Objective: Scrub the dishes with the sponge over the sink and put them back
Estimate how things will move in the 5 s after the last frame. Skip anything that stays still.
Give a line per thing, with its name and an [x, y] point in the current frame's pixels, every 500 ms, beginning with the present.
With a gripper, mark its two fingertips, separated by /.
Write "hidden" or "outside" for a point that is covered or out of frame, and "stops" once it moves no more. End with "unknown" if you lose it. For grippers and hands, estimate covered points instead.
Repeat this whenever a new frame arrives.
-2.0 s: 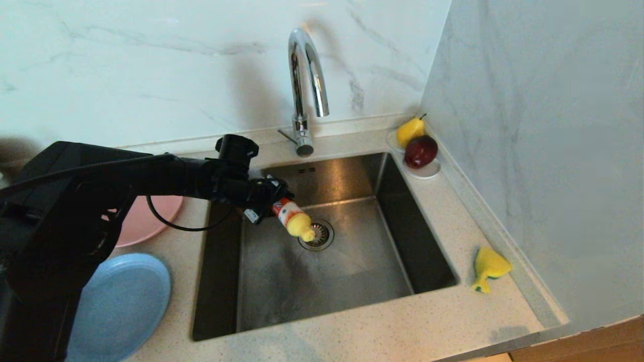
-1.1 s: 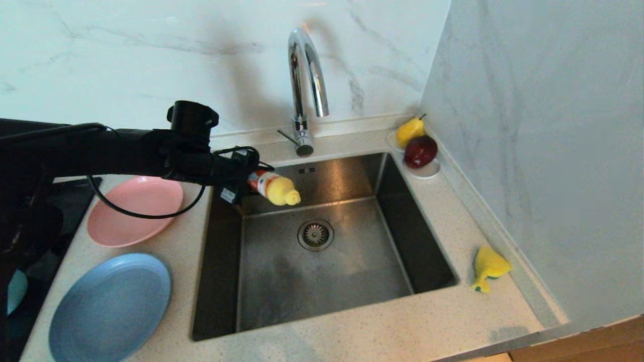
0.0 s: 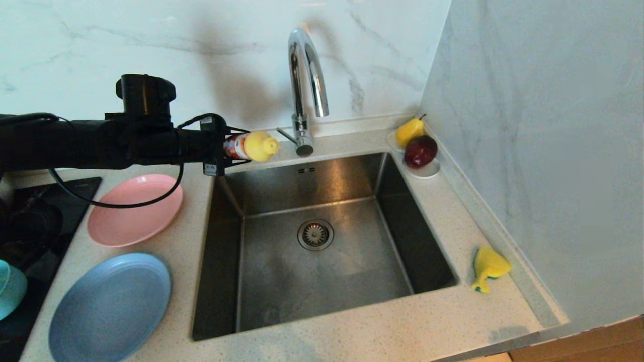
yellow dish soap bottle with orange label: [245, 148] [223, 129] [205, 119] [187, 114] [183, 114] [178, 108] [186, 114] [189, 116] [188, 113] [192, 115] [194, 119]
robot's left gripper: [246, 157]/[246, 135] [232, 141]/[227, 118] [208, 122]/[198, 100] [198, 125]/[186, 103] [197, 123]/[183, 101] [195, 117]/[178, 94] [201, 122]/[187, 99] [204, 120]/[190, 95] [204, 122]/[191, 97] [207, 125]/[194, 101] [209, 128]/[197, 105]

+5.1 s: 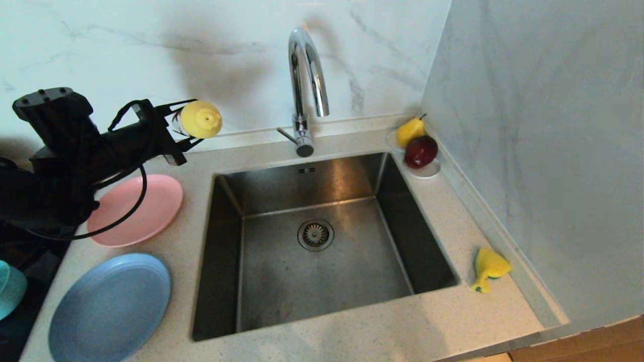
yellow dish soap bottle with orange label: [194, 120] [195, 122] [198, 130] [205, 150] [212, 156] [220, 160] [221, 165] [224, 169] stops
robot's left gripper: [209, 129]/[197, 105] [209, 130]/[197, 107] [210, 132]/[198, 109] [213, 157]/[205, 135] [222, 159]/[214, 137] [228, 162]/[222, 141] [229, 167]/[223, 146] [231, 169]/[226, 148] [232, 173]/[227, 153] stops
robot's right gripper: outside outside outside outside outside outside outside outside outside outside [606, 192]/[605, 191]

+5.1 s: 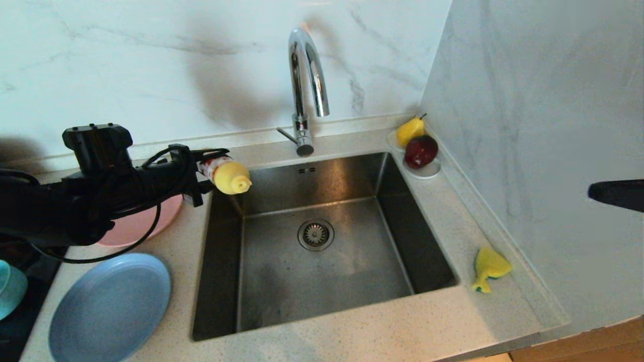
yellow dish soap bottle with orange label: [223, 173] [226, 169] [230, 164] [232, 161] [239, 163] [248, 161] [256, 175] [257, 171] [256, 155] stops
robot's left gripper: [229, 175]/[225, 153] [236, 173]/[232, 149] [243, 167]/[239, 140] [254, 168]/[249, 139] [262, 173]/[259, 143] [272, 173]/[270, 143] [291, 183]/[290, 152] [291, 180]/[290, 149] [287, 166]/[285, 135] [289, 165]/[287, 136] [289, 162]/[287, 132]
robot's right gripper: [590, 191]/[590, 190] [468, 172]/[469, 171] [398, 167]/[399, 166] [347, 169]/[374, 155] [302, 167]/[353, 144] [275, 168]/[334, 140] [260, 150]/[323, 122] [270, 163]/[328, 136] [286, 186]/[344, 153] [262, 174]/[328, 138] [237, 188]/[304, 148]

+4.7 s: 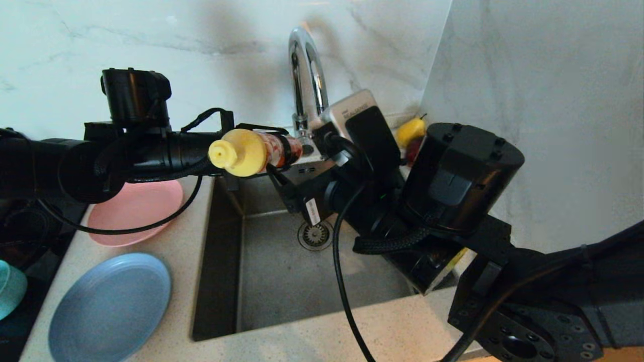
yellow dish soap bottle with orange label: [259, 152] [260, 153] [261, 155] [261, 156] [260, 153] [261, 149] [262, 143] [263, 137] [267, 134] [272, 132] [274, 130]
robot's right gripper: [254, 173]/[321, 137] [231, 192]/[298, 151] [214, 174]/[284, 135] [212, 165]/[282, 128] [215, 161]/[286, 124] [232, 159]/[301, 125] [227, 145]/[299, 112] [225, 141]/[297, 109] [237, 132]/[288, 110] [246, 125]/[282, 110] [247, 125]/[282, 110]

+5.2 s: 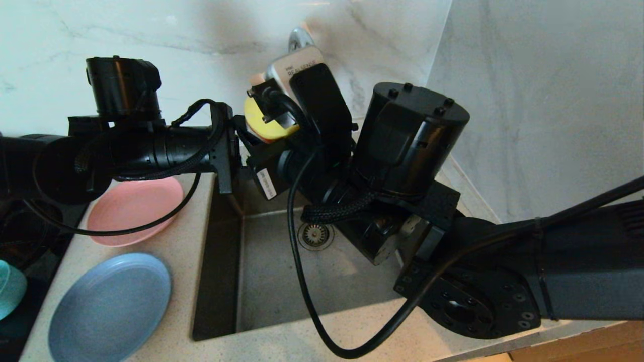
yellow dish soap bottle with orange label: [274, 129] [285, 129] [295, 119] [308, 108] [327, 93] [334, 99] [336, 100] [340, 100] [345, 90] stops
robot's left gripper: [297, 171]/[296, 133] [296, 182]/[295, 122] [288, 186]/[286, 121] [276, 193]/[276, 128] [257, 190]/[259, 135] [236, 195]/[242, 169] [226, 187]/[231, 203] [216, 182]/[216, 184] [221, 199]/[221, 213] [237, 211]/[232, 273] [261, 209]/[249, 311]
robot's right gripper: [247, 124]/[283, 109] [248, 120]/[284, 105] [251, 113]/[287, 99] [266, 100]/[302, 87] [283, 85]/[320, 74] [292, 87]/[327, 78] [295, 88]/[330, 82] [301, 87]/[335, 82] [305, 80]/[339, 77] [303, 77]/[337, 76] [301, 78]/[334, 78]

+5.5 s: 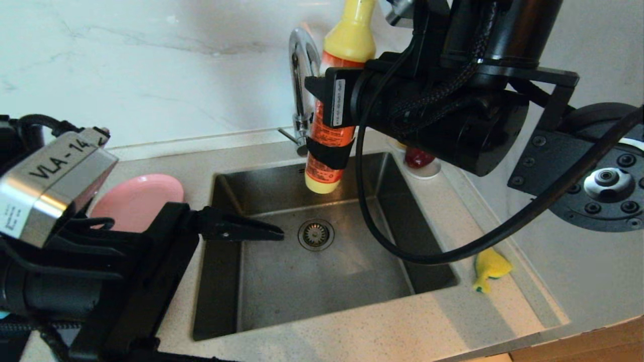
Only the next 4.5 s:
yellow dish soap bottle with orange label: [339, 90] [338, 91] [338, 92] [338, 92] [339, 90] [341, 87] [335, 89] [332, 92] [335, 83] [337, 76]
robot's left gripper: [282, 235]/outside [298, 242]/[293, 359] [256, 184]/[261, 269] [268, 161]/[277, 233] [290, 148]/[302, 216] [316, 139]/[331, 202] [314, 137]/[331, 199] [310, 147]/[324, 217] [313, 158]/[330, 223] [313, 159]/[332, 218]
robot's right gripper: [299, 77]/[332, 78] [297, 78]/[331, 78] [297, 74]/[331, 75] [286, 75]/[322, 76] [283, 76]/[319, 78] [279, 78]/[316, 80] [278, 77]/[315, 79] [279, 69]/[316, 74] [281, 55]/[318, 63] [282, 50]/[319, 60]

